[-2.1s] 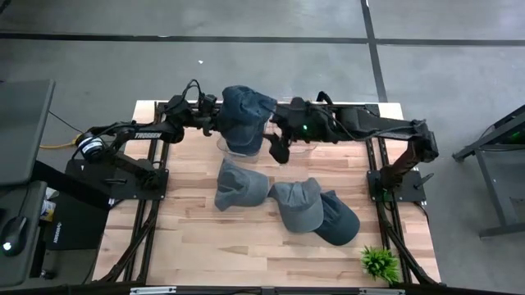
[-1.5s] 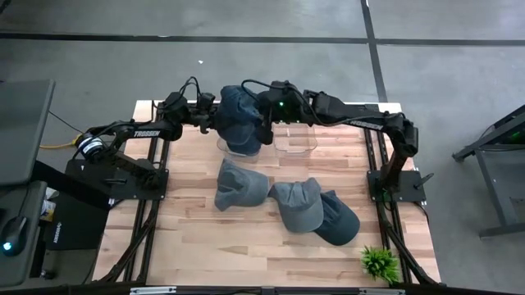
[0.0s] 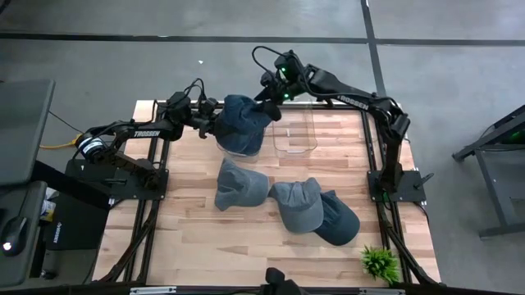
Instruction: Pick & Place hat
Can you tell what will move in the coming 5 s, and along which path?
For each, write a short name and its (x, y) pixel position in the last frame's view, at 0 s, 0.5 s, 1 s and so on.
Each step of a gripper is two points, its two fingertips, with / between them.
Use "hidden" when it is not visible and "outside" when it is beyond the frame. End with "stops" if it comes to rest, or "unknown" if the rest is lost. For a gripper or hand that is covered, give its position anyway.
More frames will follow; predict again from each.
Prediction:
robot's left gripper: (237, 130)/(237, 130) (237, 131)/(237, 131) (238, 130)/(238, 130) (238, 131)/(235, 133) (229, 114)/(223, 116) (220, 105)/(214, 107) stops
robot's right gripper: (252, 109)/(254, 100) (252, 112)/(252, 106) (251, 110)/(251, 110) (252, 111)/(252, 110) (253, 111)/(253, 111) (260, 113)/(260, 112) (259, 113)/(259, 113) (248, 116)/(248, 116) (246, 109)/(246, 108) (245, 110)/(248, 106) (244, 103)/(249, 97)

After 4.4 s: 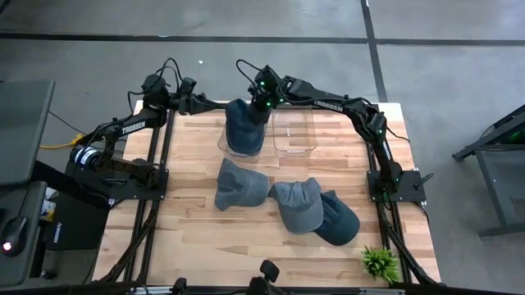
robot's left gripper: (220, 106)/(215, 107) (220, 107)/(215, 108) (220, 109)/(214, 110) (219, 110)/(213, 112) (211, 109)/(203, 113) (203, 114)/(193, 120) (204, 132)/(195, 140) (210, 147)/(203, 156) (218, 153)/(213, 162) (220, 154)/(217, 164) (221, 152)/(219, 161)
robot's right gripper: (247, 110)/(248, 108) (244, 104)/(249, 98) (251, 103)/(255, 95) (264, 112)/(268, 103) (271, 136)/(275, 125) (283, 157)/(288, 146) (295, 183)/(300, 172) (320, 207)/(327, 199) (333, 215)/(338, 206) (330, 217)/(335, 208) (326, 218)/(332, 210)

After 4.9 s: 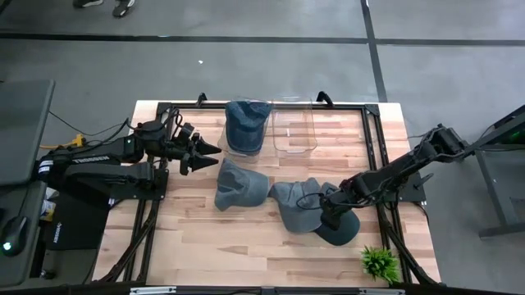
dark teal cap: (335, 218) (334, 218) (333, 218) (339, 210) (333, 199) (319, 185) (299, 166) (277, 144) (260, 129) (253, 125) (250, 120)
gray cap: (298, 204) (299, 205) (299, 205) (300, 200) (293, 195) (287, 194) stops
robot's left gripper: (221, 152)/(218, 162) (221, 152)/(219, 161) (221, 151)/(219, 160) (221, 151)/(219, 160) (221, 151)/(219, 160) (221, 152)/(219, 161) (221, 151)/(219, 160) (224, 148)/(224, 156) (232, 146)/(234, 156) (233, 142)/(237, 150) (238, 134)/(240, 146)
robot's right gripper: (328, 217)/(333, 209) (327, 218)/(331, 212) (329, 215)/(329, 215) (335, 210)/(335, 210) (334, 194)/(334, 194) (321, 181)/(321, 181) (302, 163)/(302, 163) (281, 140)/(281, 140) (266, 127)/(266, 127) (264, 124)/(264, 124) (263, 116)/(263, 116)

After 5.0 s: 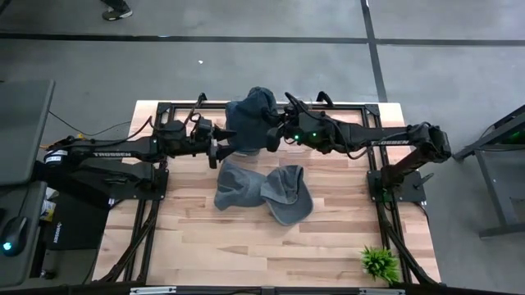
robot's left gripper: (238, 134)/(240, 146) (246, 130)/(248, 142) (247, 124)/(249, 136) (255, 123)/(259, 135) (257, 125)/(259, 129) (258, 128)/(258, 128) (258, 128)/(258, 128) (257, 128)/(257, 128) (247, 132)/(247, 132) (239, 131)/(239, 131) (234, 134)/(234, 134)
robot's right gripper: (263, 116)/(263, 116) (259, 115)/(259, 115) (257, 113)/(257, 113) (255, 112)/(255, 112) (255, 113)/(255, 113) (255, 114)/(255, 114) (253, 116)/(256, 113) (256, 116)/(263, 108) (259, 119)/(264, 110) (264, 113)/(267, 104) (269, 98)/(271, 86)

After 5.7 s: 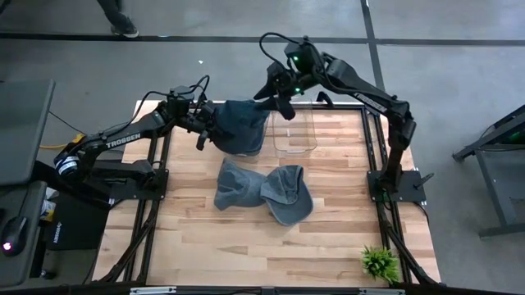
robot's left gripper: (234, 137)/(234, 137) (238, 138)/(238, 138) (238, 137)/(238, 137) (238, 138)/(238, 138) (238, 138)/(238, 138) (238, 137)/(238, 137) (238, 137)/(238, 137) (238, 137)/(238, 137) (238, 134)/(238, 138) (227, 119)/(227, 127) (207, 105)/(208, 114)
robot's right gripper: (256, 108)/(254, 99) (254, 113)/(251, 105) (254, 115)/(252, 108) (261, 112)/(259, 106) (261, 112)/(258, 107) (259, 117)/(256, 112) (255, 123)/(253, 120) (254, 122)/(254, 121) (254, 121)/(254, 120) (251, 116)/(251, 115) (248, 110)/(248, 109)

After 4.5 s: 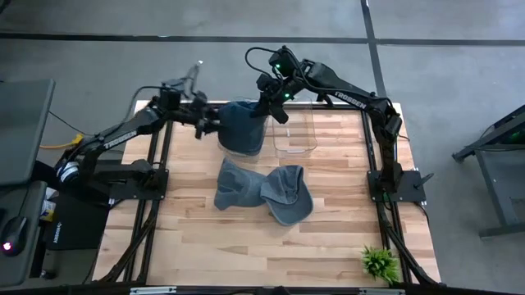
robot's left gripper: (227, 119)/(227, 127) (207, 105)/(208, 114) (205, 111)/(206, 119) (206, 113)/(206, 121) (206, 113)/(206, 121) (205, 115)/(206, 123) stops
robot's right gripper: (251, 116)/(251, 115) (248, 110)/(248, 109) (242, 116)/(242, 115) (241, 115)/(241, 114) (244, 110)/(245, 109) (244, 110)/(245, 108) (240, 107)/(244, 102) (240, 105)/(243, 101) (241, 106)/(242, 105) (241, 98)/(247, 92) (242, 113)/(242, 112)

